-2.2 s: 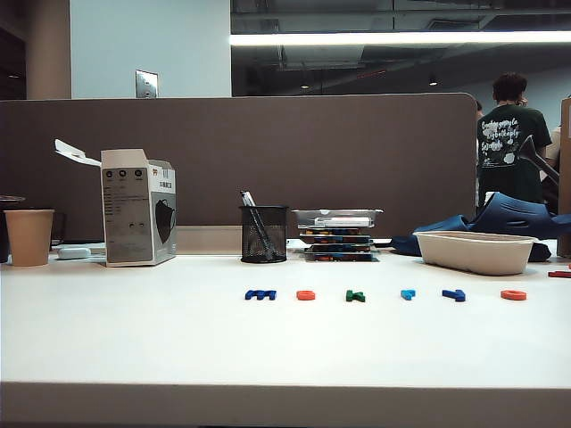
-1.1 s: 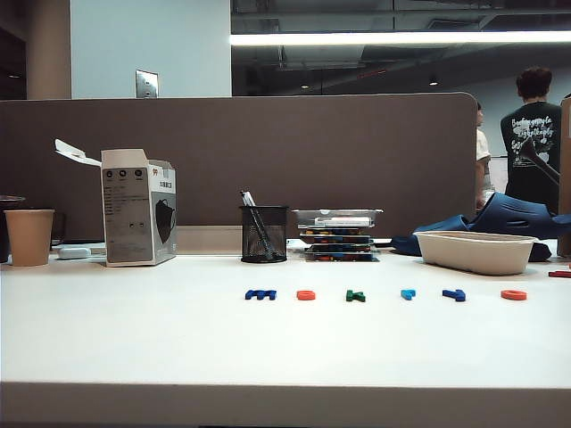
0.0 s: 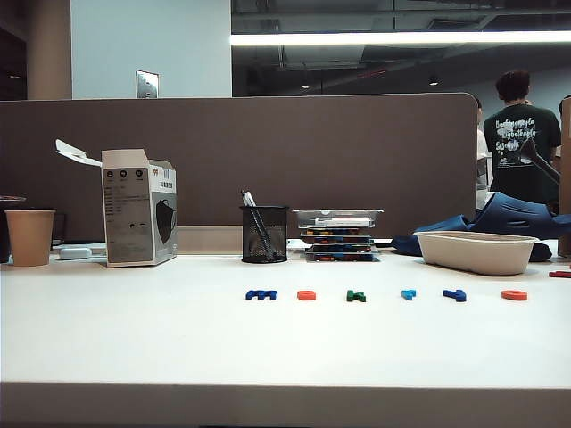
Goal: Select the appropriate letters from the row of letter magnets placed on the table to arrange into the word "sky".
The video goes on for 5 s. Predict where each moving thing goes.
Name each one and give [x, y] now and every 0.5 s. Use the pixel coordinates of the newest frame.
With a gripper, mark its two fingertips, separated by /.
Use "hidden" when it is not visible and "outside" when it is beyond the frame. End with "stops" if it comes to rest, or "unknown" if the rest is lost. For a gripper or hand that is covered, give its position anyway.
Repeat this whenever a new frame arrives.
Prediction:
robot's right gripper: outside outside outside outside outside outside outside [464, 3]/[465, 4] [340, 126]/[346, 128] [305, 218]/[339, 223] [294, 255]/[326, 258]

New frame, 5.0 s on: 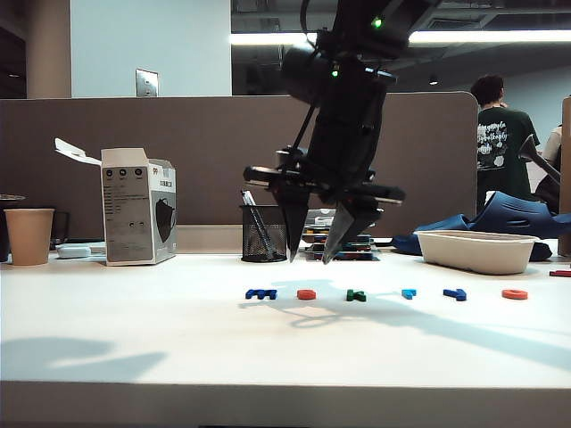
red letter s magnet: [306, 295] [306, 295] [306, 295] [306, 295] [307, 295] [308, 295] [309, 296] [310, 302] [307, 313] [294, 322] [294, 325]
robot's right gripper: [293, 257]/[326, 259] [293, 281]/[325, 282] [294, 290]/[327, 289] [286, 293]/[318, 292] [296, 295]/[316, 294] [298, 295]/[314, 295] [298, 295]/[315, 295] [309, 300]/[326, 299] [296, 312]/[316, 312] [280, 323]/[302, 322] [283, 325]/[305, 324]

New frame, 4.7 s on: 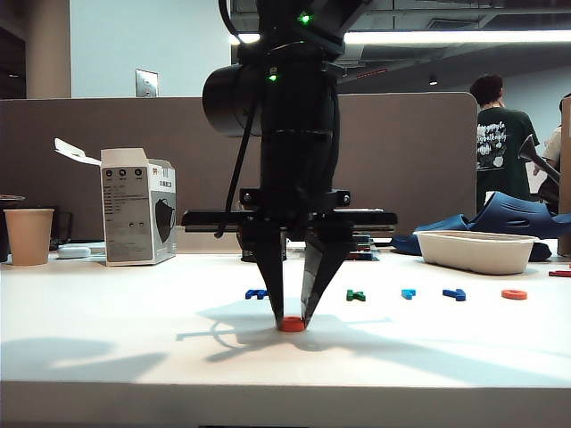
green letter k magnet: [356, 296] [356, 296] [356, 296] [356, 296] [356, 296] [356, 296] [354, 296] [351, 296] [349, 296] [354, 300] [349, 308]
robot's right gripper: [281, 324]/[303, 322] [281, 325]/[310, 323] [271, 321]/[312, 320] [286, 257]/[326, 254] [331, 252]/[373, 250] [323, 296]/[368, 295] [325, 295]/[364, 294] [332, 296]/[361, 296] [342, 298]/[359, 297] [343, 301]/[362, 301] [334, 312]/[354, 309]

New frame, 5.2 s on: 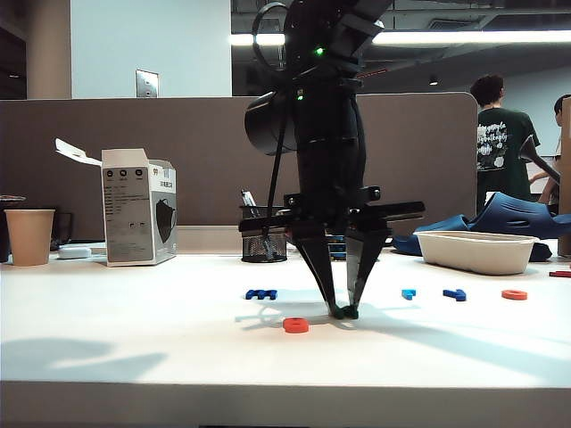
green letter k magnet: [344, 312] [361, 323] [353, 325] stops
robot's right gripper: [332, 316]/[352, 313] [347, 327]/[368, 323] [335, 330]/[363, 325] [333, 330]/[369, 323] [339, 263]/[376, 261] [422, 237]/[455, 236] [440, 265]/[471, 266] [445, 293]/[476, 293] [445, 297]/[475, 296] [452, 297]/[470, 297] [456, 299]/[472, 299]

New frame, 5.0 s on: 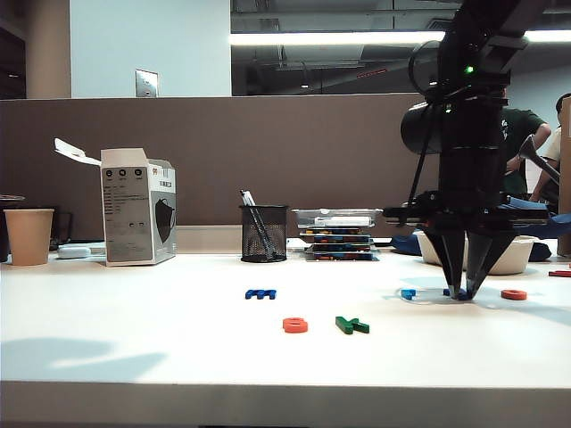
dark blue letter y magnet: [457, 294] [446, 297] [440, 305] [443, 310] [447, 315] [447, 315] [447, 315] [447, 315] [443, 315] [426, 315] [399, 317]
robot's right gripper: [456, 299]/[471, 299] [461, 302]/[470, 302] [452, 311]/[462, 311] [451, 296]/[462, 296] [418, 291]/[441, 291] [426, 286]/[458, 283] [419, 295]/[455, 291] [424, 318]/[468, 308] [432, 322]/[461, 316] [441, 321]/[453, 318] [445, 321]/[452, 319]

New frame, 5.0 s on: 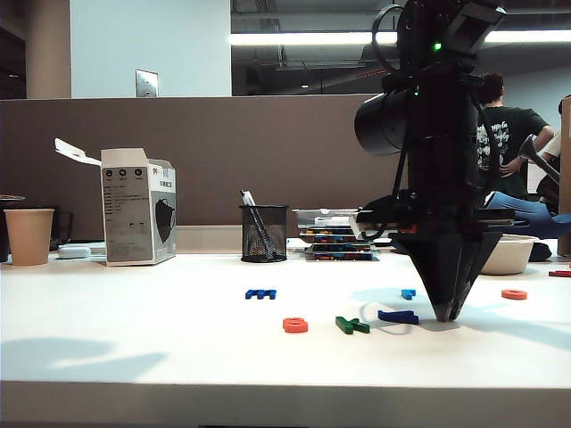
dark blue letter y magnet: [398, 317] [398, 317] [398, 318] [402, 324] [402, 328] [411, 331] stops
robot's right gripper: [445, 321]/[452, 319] [429, 318]/[431, 317] [395, 312]/[397, 312] [401, 321]/[403, 321] [377, 327]/[379, 327] [390, 331]/[392, 332] [358, 252]/[360, 252] [474, 81]/[476, 81] outside outside outside

